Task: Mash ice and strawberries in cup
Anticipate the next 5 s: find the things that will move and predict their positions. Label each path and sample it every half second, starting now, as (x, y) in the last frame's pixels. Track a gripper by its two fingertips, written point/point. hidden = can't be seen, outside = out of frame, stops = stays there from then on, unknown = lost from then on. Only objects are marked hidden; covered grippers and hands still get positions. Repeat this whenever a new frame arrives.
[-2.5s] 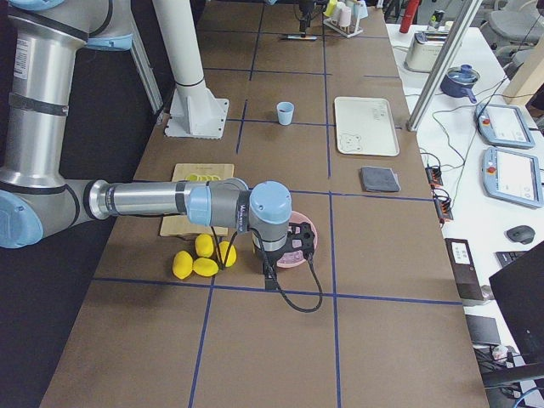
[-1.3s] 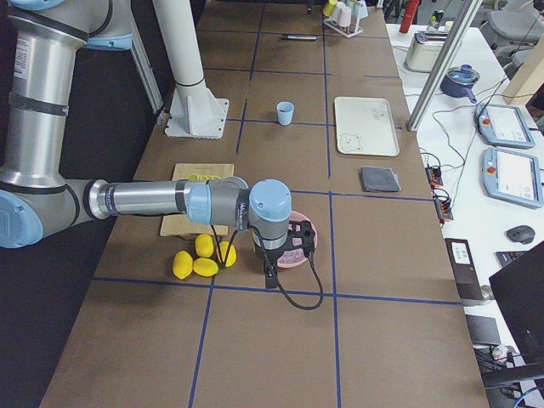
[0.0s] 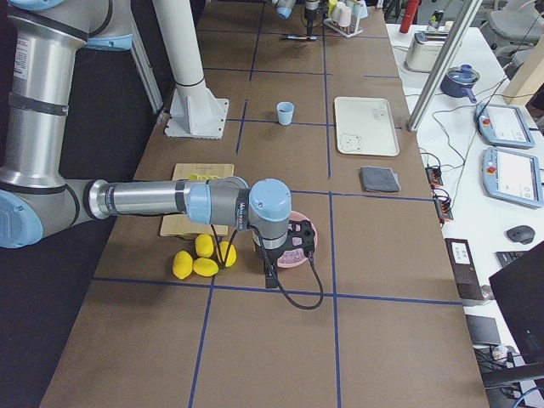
metal muddler with black tip: (299, 37) (299, 37) (301, 37) (308, 37) (311, 41) (314, 46) (308, 57) (298, 70) (295, 76) (292, 83) (289, 88)
robot's left gripper: (308, 35)/(307, 43) (308, 38)/(307, 44) (308, 41)/(308, 43) (318, 39)/(316, 41) (330, 35)/(327, 36) (328, 39)/(324, 39) (318, 52)/(312, 52) (303, 59)/(296, 60) (301, 66)/(295, 67) (294, 74)/(288, 75) (294, 78)/(288, 79)

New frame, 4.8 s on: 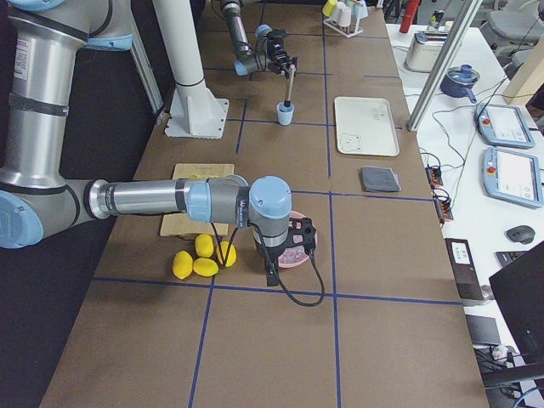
metal muddler with black tip: (290, 87) (288, 90) (288, 92) (289, 90) (292, 83) (295, 77) (299, 73) (303, 69) (306, 58) (309, 44) (309, 29)
robot's left gripper: (294, 76)/(288, 78) (294, 79)/(288, 81) (291, 83)/(285, 85) (293, 81)/(287, 82) (296, 72)/(290, 74) (298, 68)/(292, 70) (304, 69)/(298, 72) (310, 66)/(305, 70) (314, 63)/(309, 67) (317, 50)/(313, 54) (320, 31)/(317, 34)

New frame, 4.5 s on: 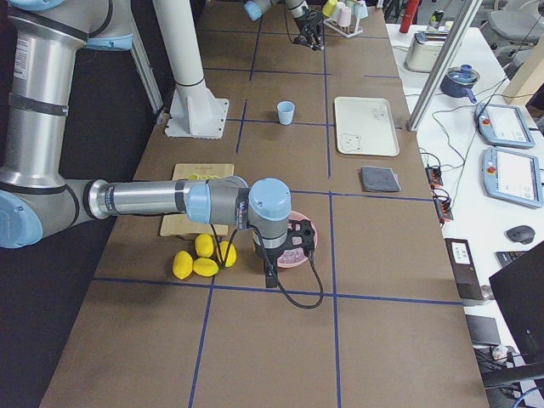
metal muddler with black tip: (309, 44) (309, 29) (307, 21) (302, 20) (300, 25) (297, 30) (296, 33) stops
robot's left gripper: (317, 50)/(313, 54) (320, 31)/(317, 35) (319, 22)/(317, 26) (310, 23)/(309, 27) (308, 32)/(307, 35) (305, 35)/(305, 38) (304, 36)/(304, 39) (305, 34)/(304, 41) (305, 34)/(304, 42) (307, 20)/(304, 28) outside/(307, 1)

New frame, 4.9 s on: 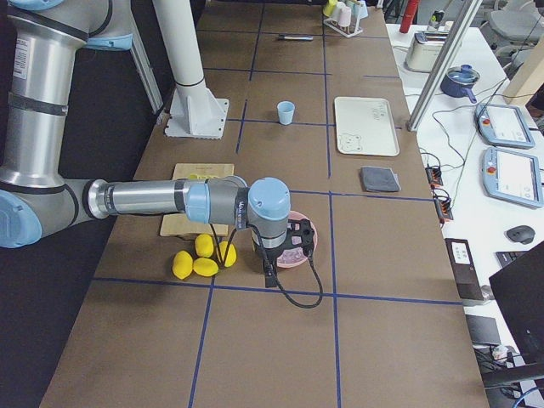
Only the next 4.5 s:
robot's left gripper: outside/(307, 5) outside outside outside outside stops

